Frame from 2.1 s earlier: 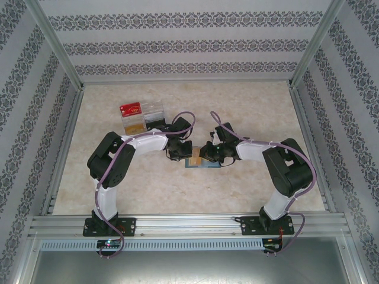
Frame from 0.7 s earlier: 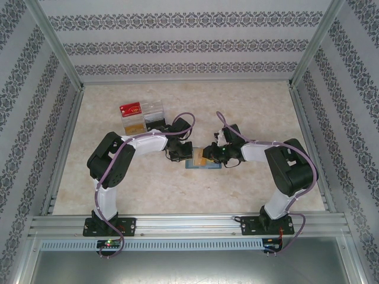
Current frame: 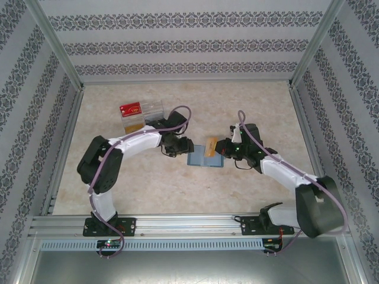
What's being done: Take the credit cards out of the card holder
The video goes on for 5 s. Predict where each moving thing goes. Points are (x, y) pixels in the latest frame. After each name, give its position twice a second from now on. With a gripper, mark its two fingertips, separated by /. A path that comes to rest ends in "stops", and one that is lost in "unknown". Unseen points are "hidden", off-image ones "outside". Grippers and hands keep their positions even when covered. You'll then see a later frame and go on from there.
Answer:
orange credit card: (211, 147) (208, 128) (204, 123) (198, 121) (170, 117) (136, 127) stops
robot's left gripper: (183, 155)/(192, 153) (182, 135)/(197, 130) (200, 125)/(205, 121) (202, 124)/(203, 124) (169, 110)/(169, 110) (149, 119)/(150, 119) (137, 125)/(137, 125) (139, 129)/(139, 130) (138, 126)/(138, 126) stops
robot's right gripper: (214, 146)/(214, 146) (213, 130)/(213, 130) (210, 124)/(210, 124) (209, 126)/(210, 128) (213, 133)/(224, 141) (218, 134)/(231, 140) (218, 134)/(231, 141) (218, 131)/(230, 139) (214, 130)/(227, 139) (212, 131)/(225, 139) (211, 130)/(224, 138)

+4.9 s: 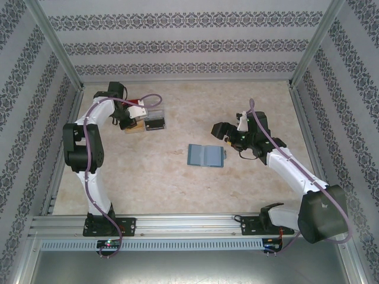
robot's left gripper: (137, 125)/(137, 125) (137, 121)/(137, 122) (137, 123)/(137, 123) (137, 124)/(137, 124) (136, 121)/(136, 121) (136, 121)/(136, 122) (137, 118)/(138, 122) (134, 111)/(138, 118) (114, 125)/(134, 133) (102, 143)/(124, 142) (110, 136)/(130, 135)
robot's right gripper: (212, 130)/(224, 138) (210, 127)/(223, 135) (210, 127)/(223, 135) (209, 128)/(222, 136) (206, 130)/(220, 138) (206, 130)/(220, 138) (206, 130)/(219, 138) (214, 128)/(231, 133) (247, 114)/(268, 121) (255, 133)/(277, 138) (250, 126)/(271, 128)

